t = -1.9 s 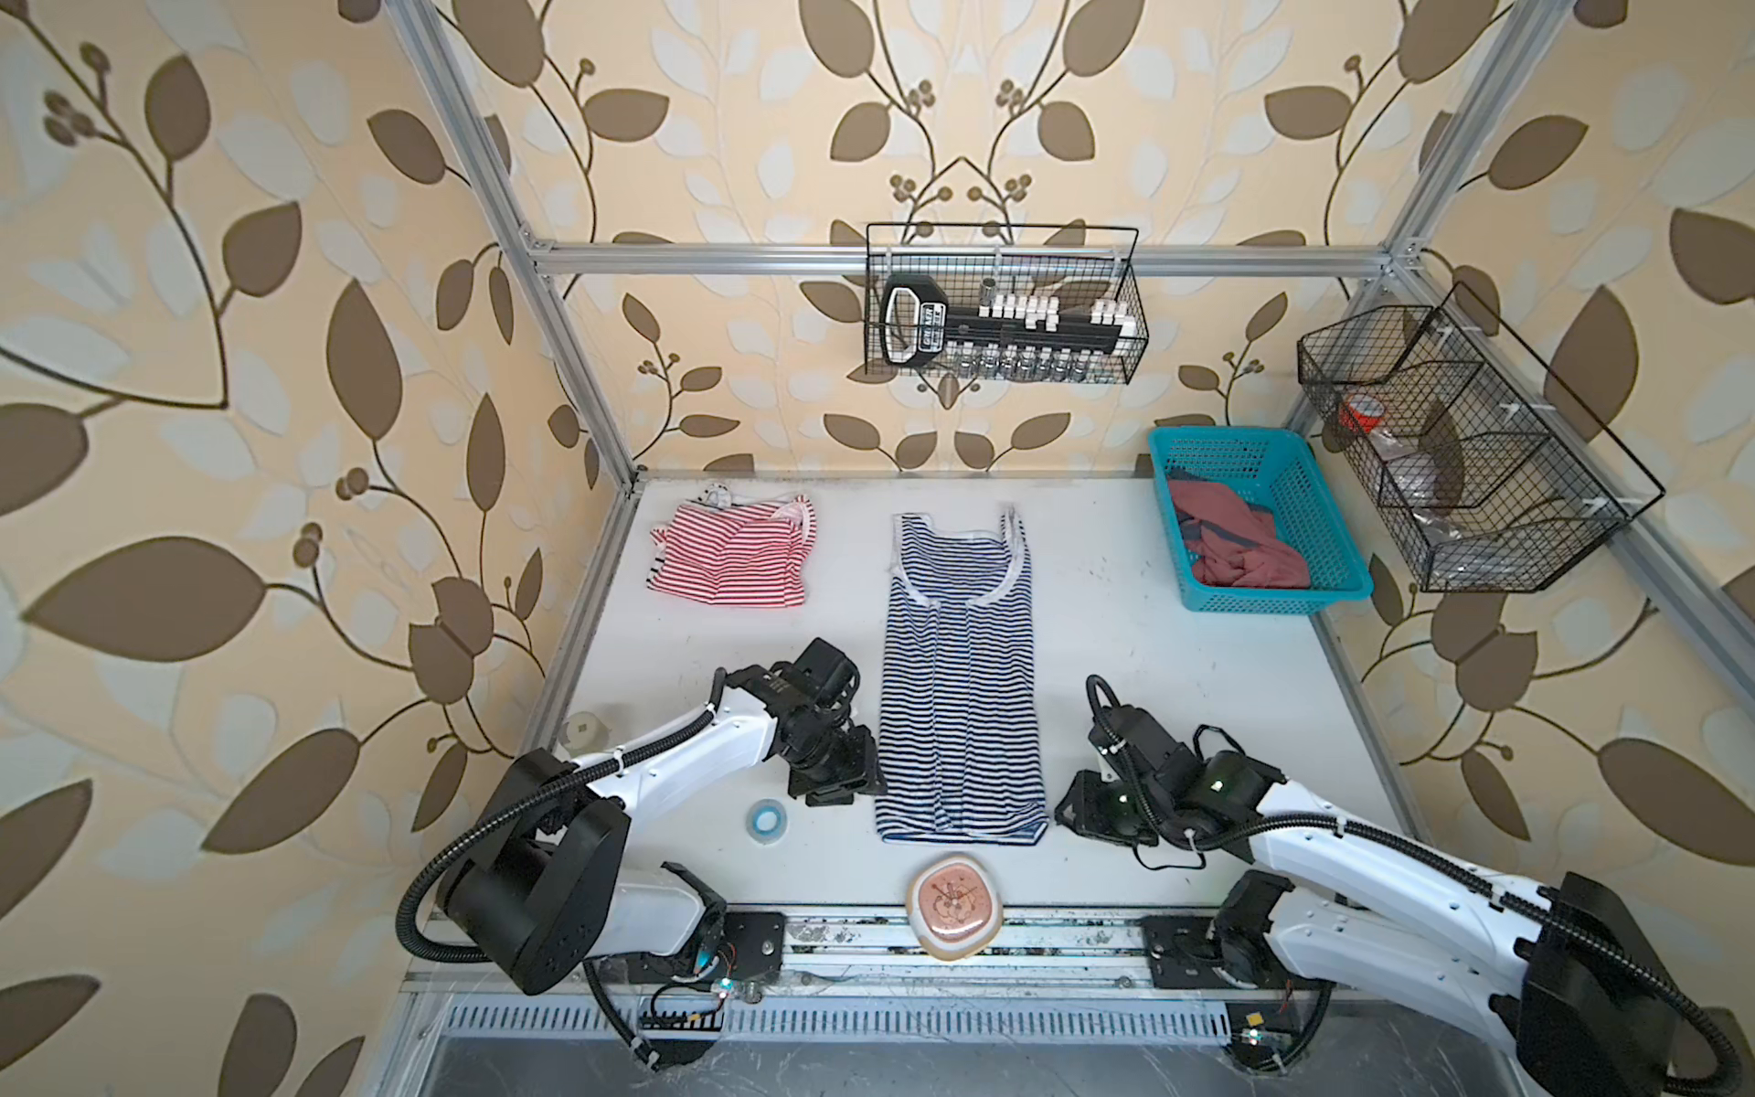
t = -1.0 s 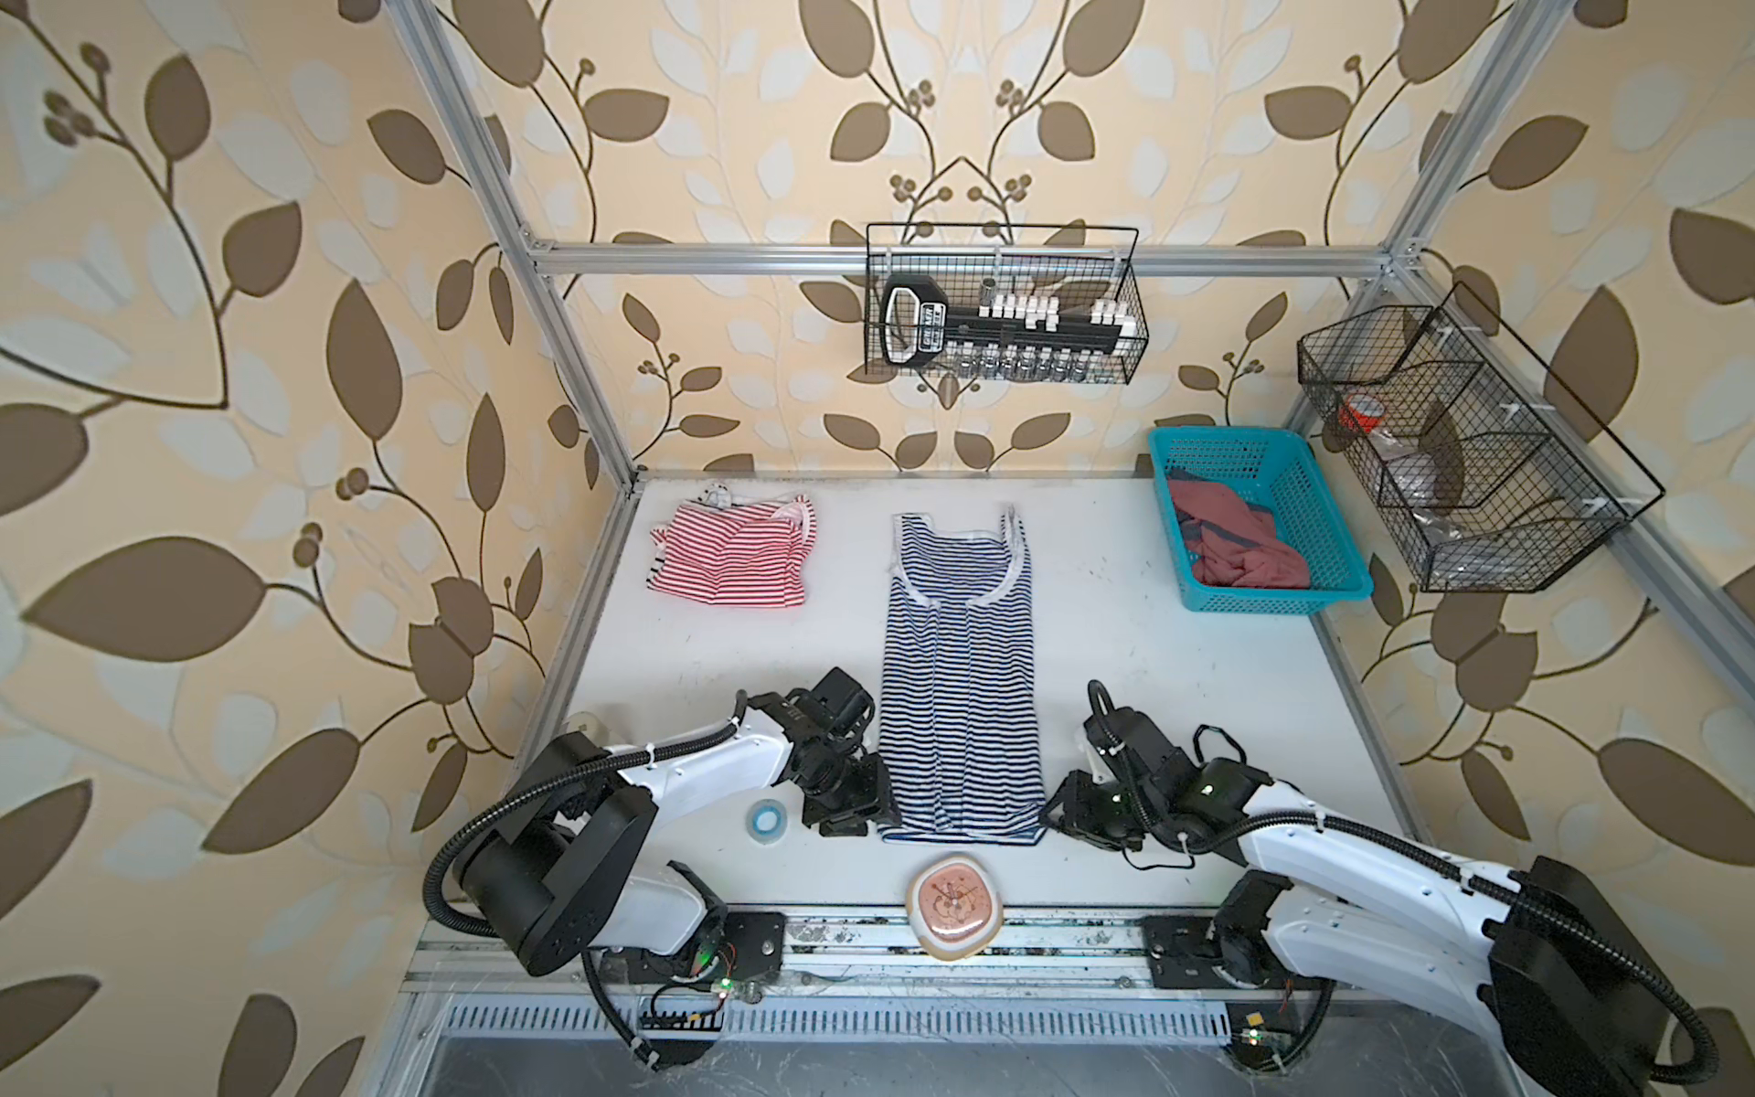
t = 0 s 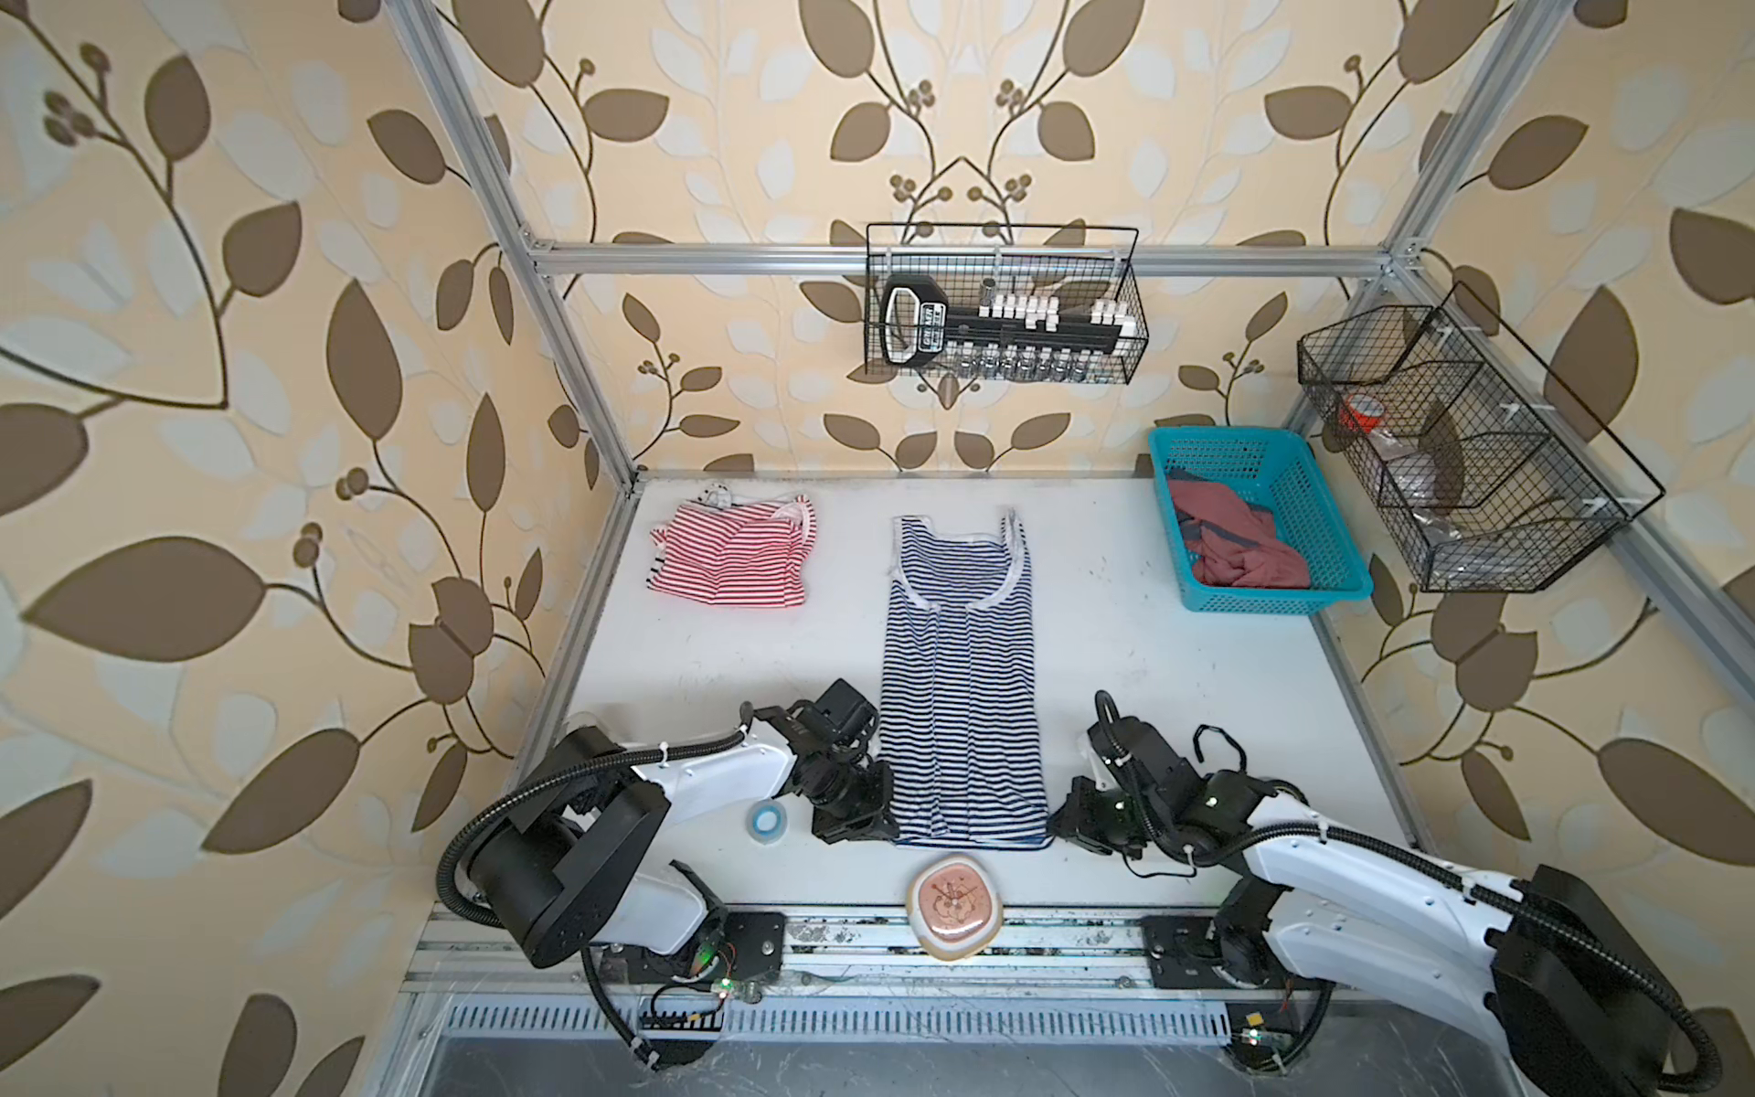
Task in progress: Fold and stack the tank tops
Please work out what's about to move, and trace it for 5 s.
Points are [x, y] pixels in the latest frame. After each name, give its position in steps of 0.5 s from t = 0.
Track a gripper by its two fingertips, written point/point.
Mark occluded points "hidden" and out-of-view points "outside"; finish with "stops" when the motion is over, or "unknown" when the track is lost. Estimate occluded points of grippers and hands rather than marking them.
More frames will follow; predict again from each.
navy and white striped tank top: [960, 688] [961, 676] [962, 650] [960, 634] [960, 628] stops
left gripper: [897, 831]/[888, 836] [899, 802]/[894, 807] [916, 746]/[910, 751] [908, 680]/[902, 686] [916, 644]/[910, 650] [913, 614]/[908, 620] [913, 608]/[906, 616] [901, 583]/[886, 598] [888, 597]/[881, 622] [916, 640]/[903, 661] [949, 647]/[938, 665]
right gripper: [1048, 823]/[1053, 831] [1049, 797]/[1054, 805] [1039, 735]/[1045, 743] [1031, 683]/[1037, 691] [1031, 658]/[1036, 666] [1023, 634]/[1028, 639] [1021, 635]/[1026, 643] [1024, 618]/[1034, 630] [1000, 613]/[1015, 626] [978, 673]/[984, 691] [984, 663]/[993, 675]

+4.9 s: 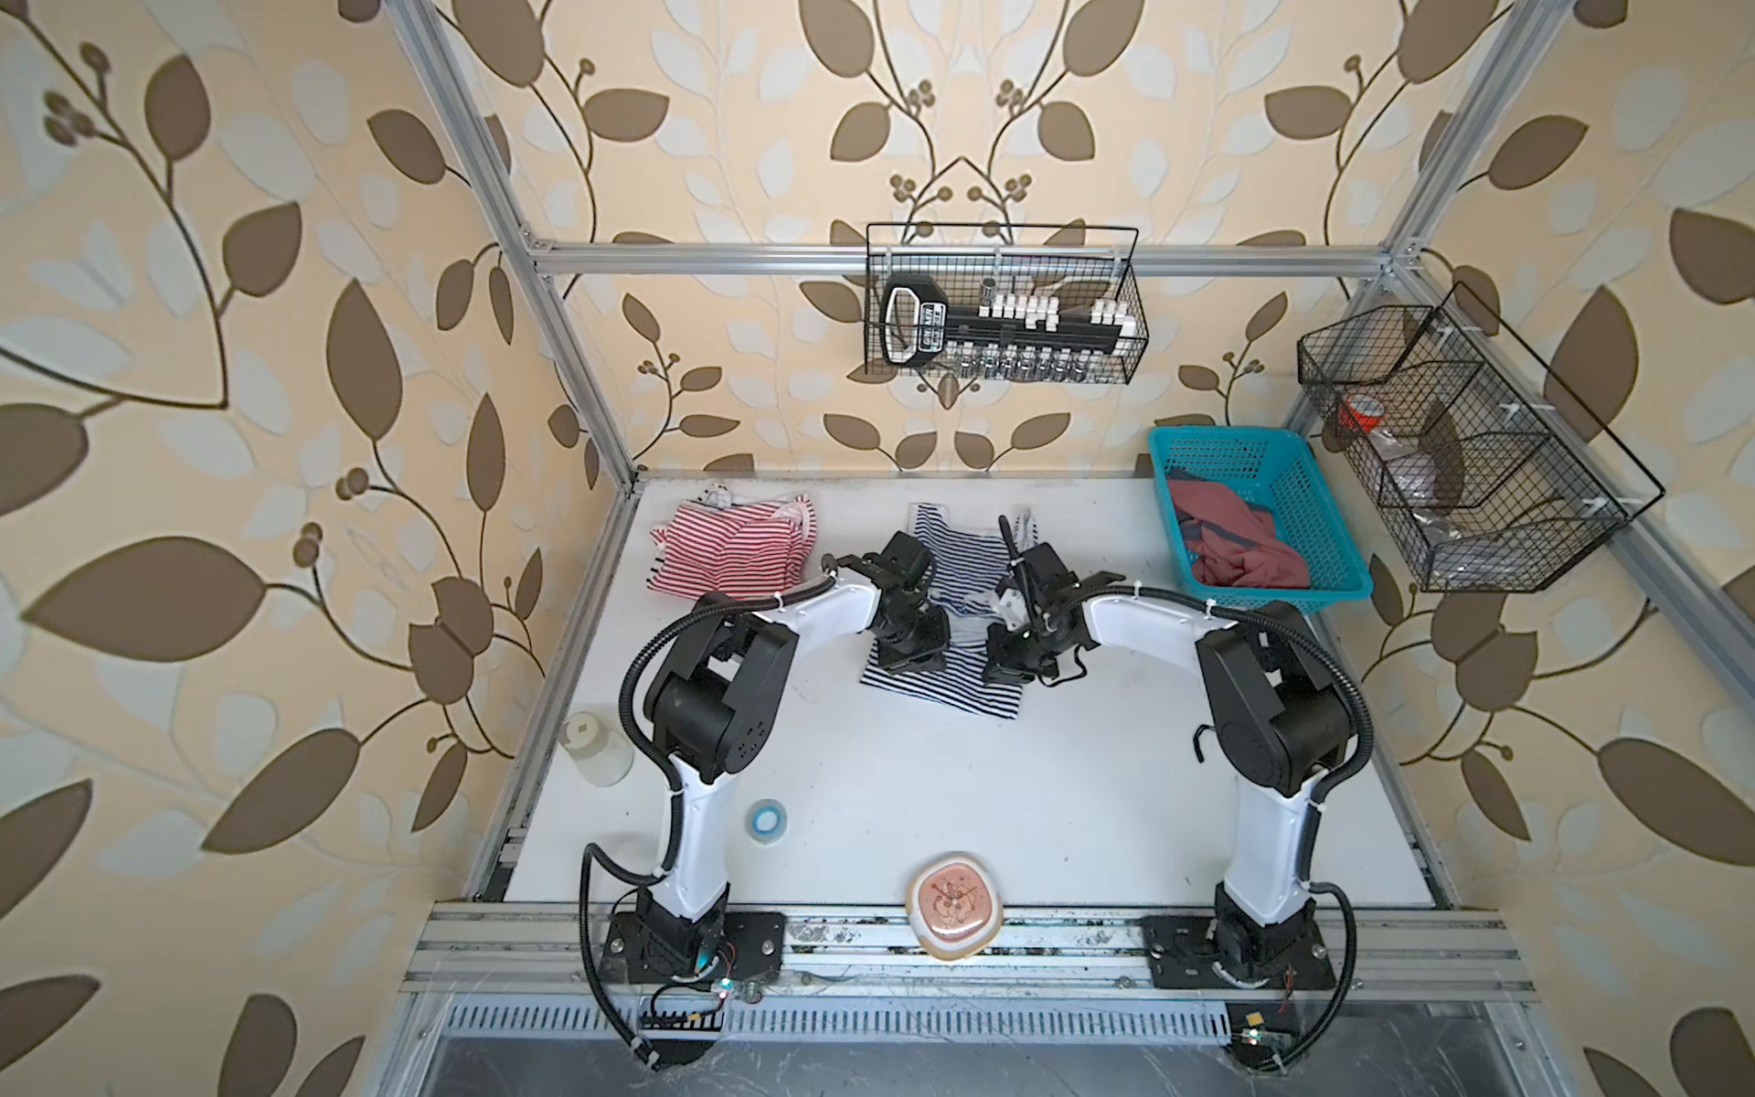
left gripper: [949, 642]/[938, 661] [949, 666]/[938, 680] [949, 694]/[941, 705] [960, 658]/[949, 675] [909, 615]/[892, 634] [901, 610]/[886, 625] [902, 614]/[894, 625] [898, 606]/[881, 620] [880, 624]/[855, 641] [869, 675]/[847, 694] [878, 689]/[858, 707]
right gripper: [984, 666]/[993, 680] [984, 647]/[993, 655] [982, 603]/[990, 612] [1012, 590]/[1026, 601] [1035, 660]/[1051, 671] [1033, 686]/[1051, 697] [1026, 699]/[1045, 710] [1021, 707]/[1040, 718] [1011, 715]/[1030, 726] [1000, 721]/[1020, 732] [999, 722]/[1017, 733]

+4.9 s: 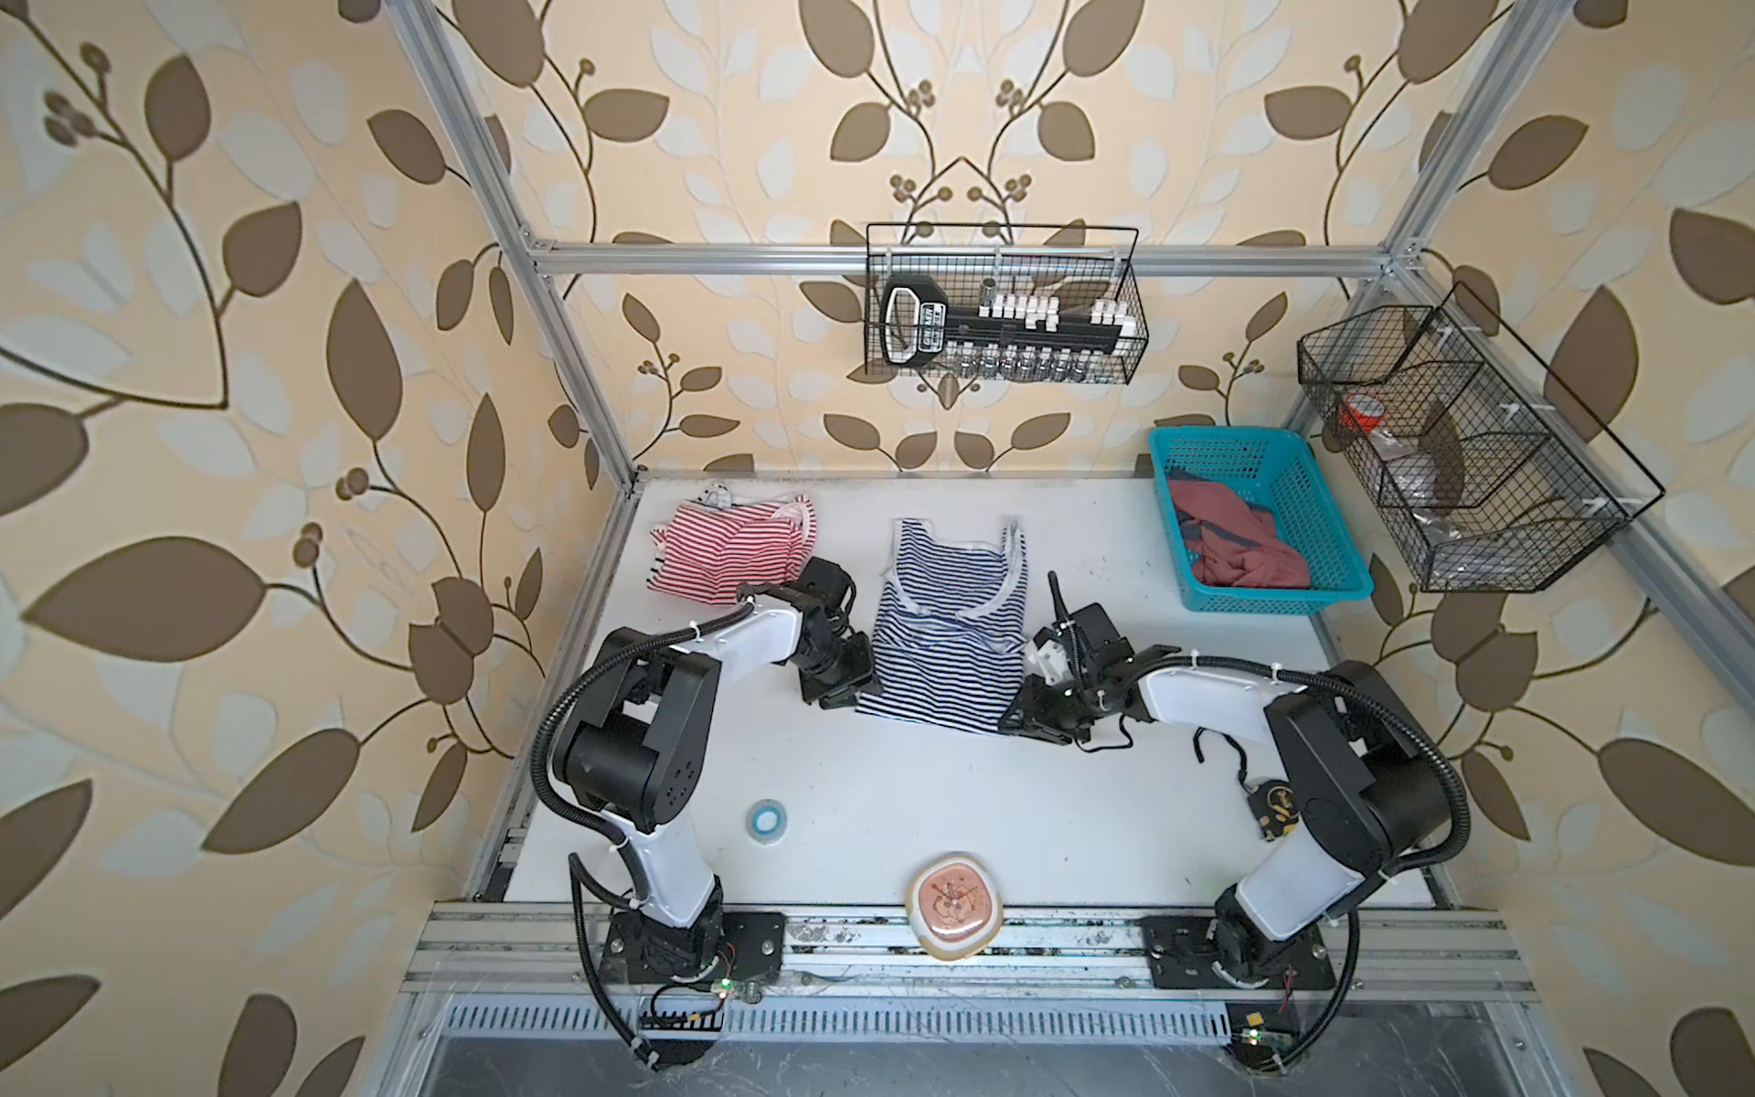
navy and white striped tank top: [949, 636] [949, 636] [949, 639] [957, 650] [957, 651] [957, 652] [954, 661] [949, 686] [947, 680] [942, 676] [933, 670]
left gripper: [877, 686]/[856, 705] [879, 701]/[866, 714] [883, 719]/[877, 727] [886, 754]/[858, 771] [886, 743]/[868, 756] [886, 732]/[878, 741] [877, 749]/[872, 754] [869, 765]/[864, 771] [869, 729]/[864, 736] [866, 686]/[861, 694] [863, 635]/[857, 644]
right gripper: [998, 721]/[1017, 732] [1004, 726]/[1017, 734] [1012, 730]/[1020, 738] [1028, 738]/[1037, 743] [1030, 739]/[1037, 744] [1031, 740]/[1037, 746] [1037, 743]/[1042, 751] [1039, 760]/[1045, 768] [1038, 725]/[1043, 734] [1028, 688]/[1033, 697] [1010, 654]/[1016, 662]

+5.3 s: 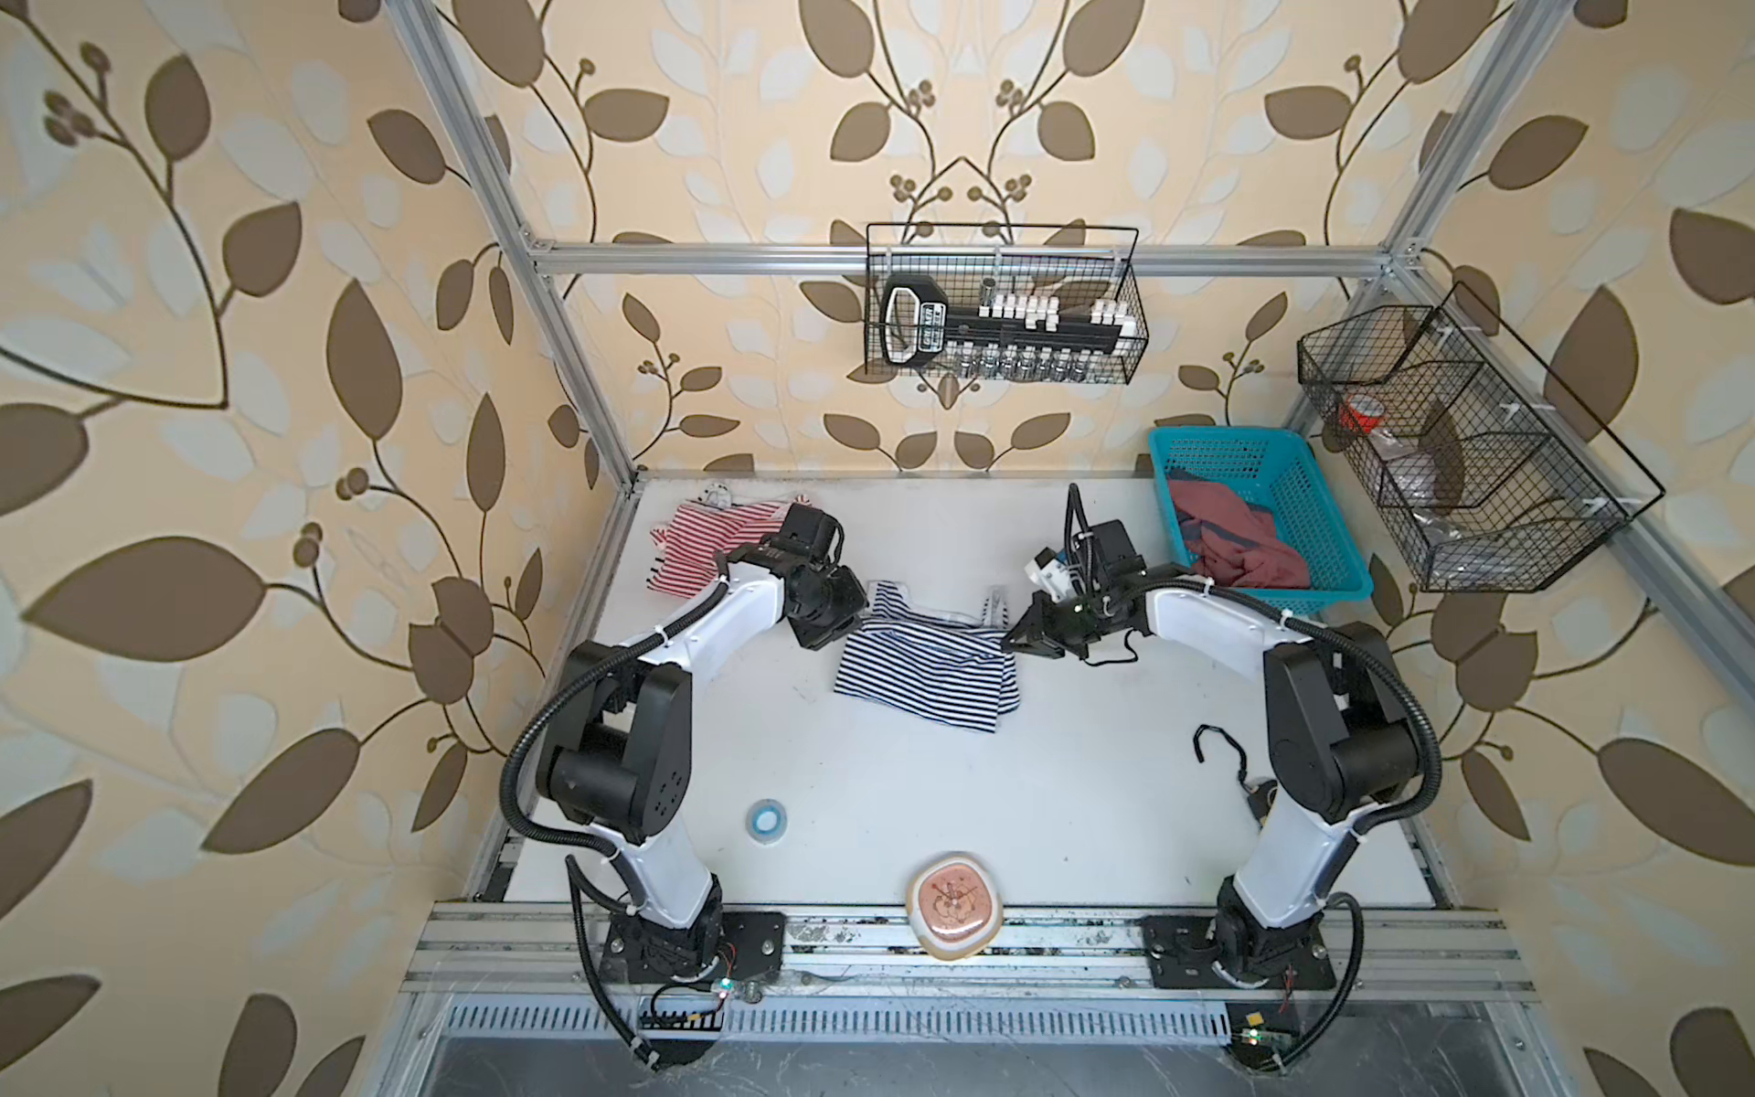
left gripper: [867, 609]/[858, 620] [869, 603]/[856, 623] [858, 568]/[842, 584] [876, 574]/[861, 594] [893, 580]/[879, 604] [890, 585]/[869, 611] [883, 590]/[851, 617] [875, 595]/[834, 623] [903, 608]/[857, 635] [915, 616]/[862, 641] [924, 631]/[878, 651]
right gripper: [1004, 639]/[1009, 647] [995, 623]/[1009, 634] [995, 579]/[1012, 590] [988, 597]/[1004, 608] [980, 616]/[997, 627] [995, 617]/[1012, 630] [1014, 615]/[1032, 629] [1034, 612]/[1053, 628] [1026, 648]/[1048, 664] [1005, 648]/[1032, 666] [983, 649]/[1020, 666]

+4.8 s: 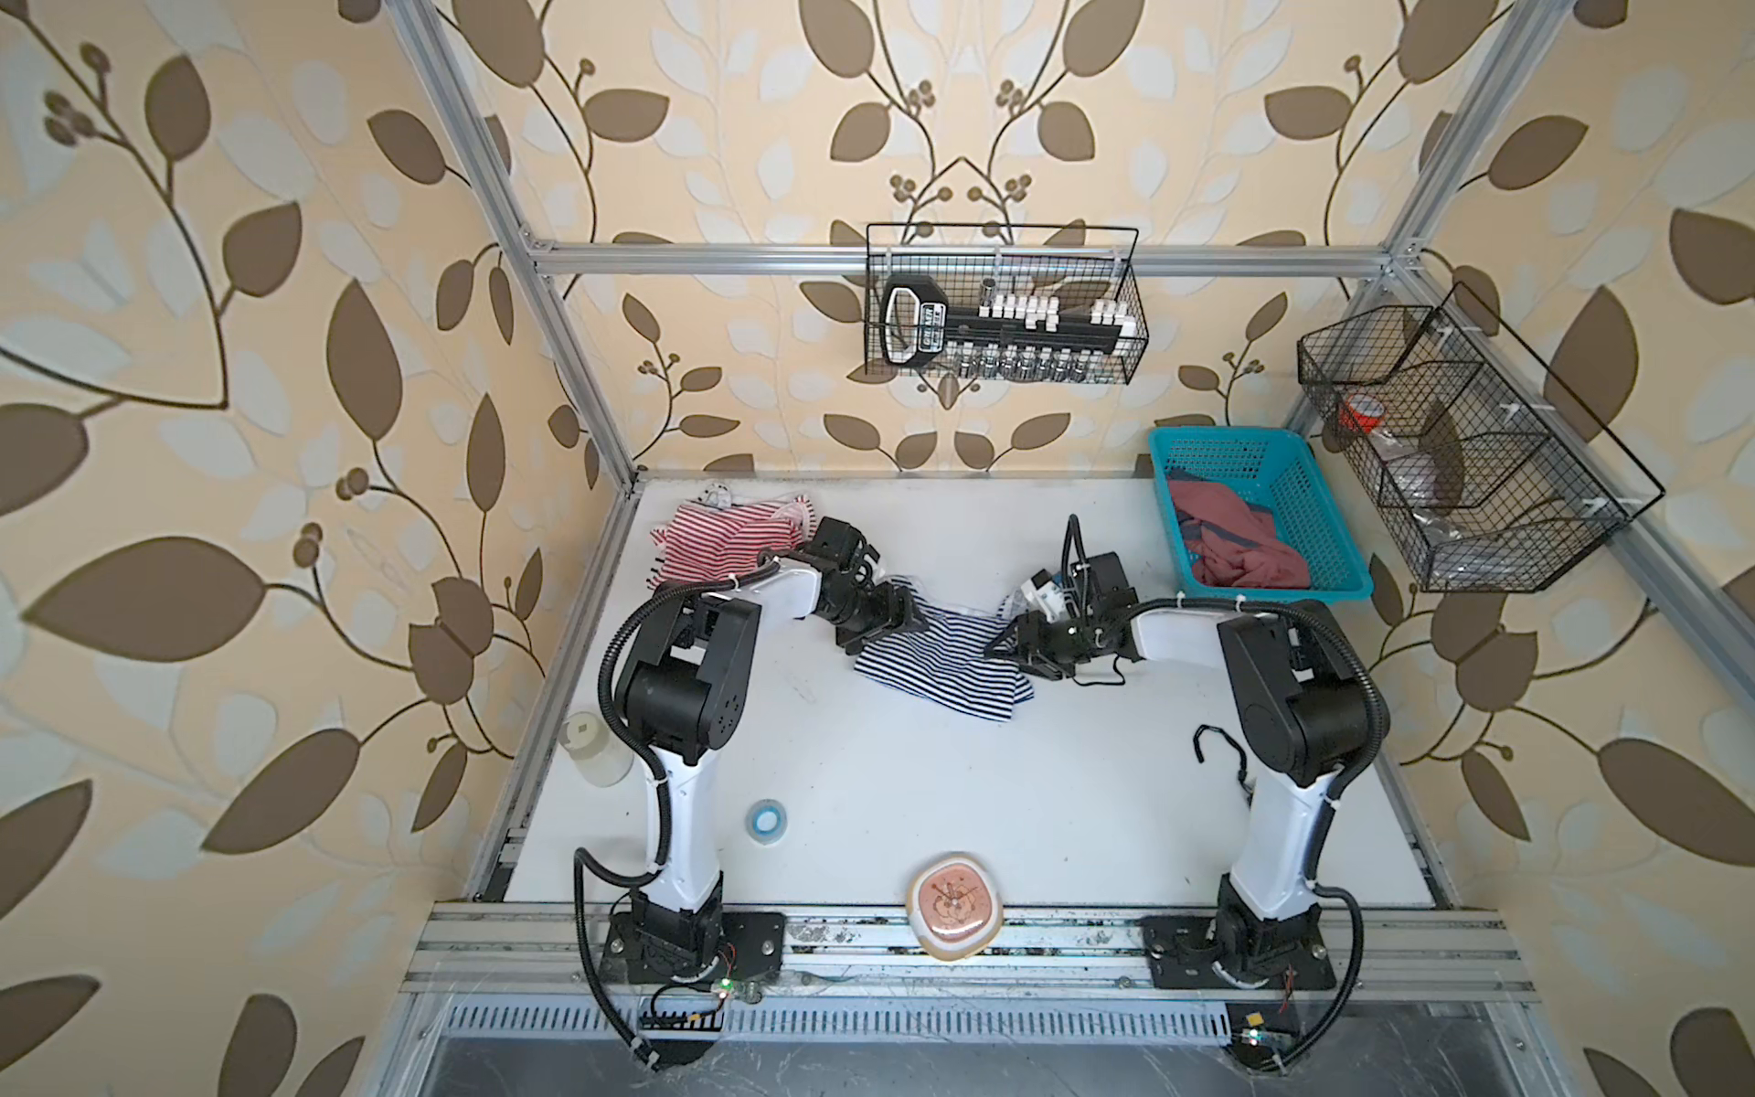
navy and white striped tank top: [946, 653] [954, 655] [932, 625] [882, 568] [829, 531] [754, 519] [752, 535] stops
left gripper: [927, 623]/[867, 647] [919, 644]/[894, 655] [899, 584]/[888, 595] [859, 529]/[848, 538] [819, 496]/[808, 504] [737, 496]/[727, 506] [734, 510]/[727, 527] [723, 507]/[720, 531] [693, 468]/[699, 505] [716, 556]/[726, 597] [742, 621]/[755, 662]
right gripper: [984, 650]/[1020, 666] [982, 647]/[1020, 666] [1017, 634]/[1045, 655] [1031, 646]/[1056, 665] [1031, 653]/[1058, 672] [1031, 657]/[1056, 676] [1028, 664]/[1054, 683] [1028, 666]/[1056, 685] [1057, 638]/[1085, 660] [1137, 586]/[1158, 624] [1164, 620]/[1161, 664]

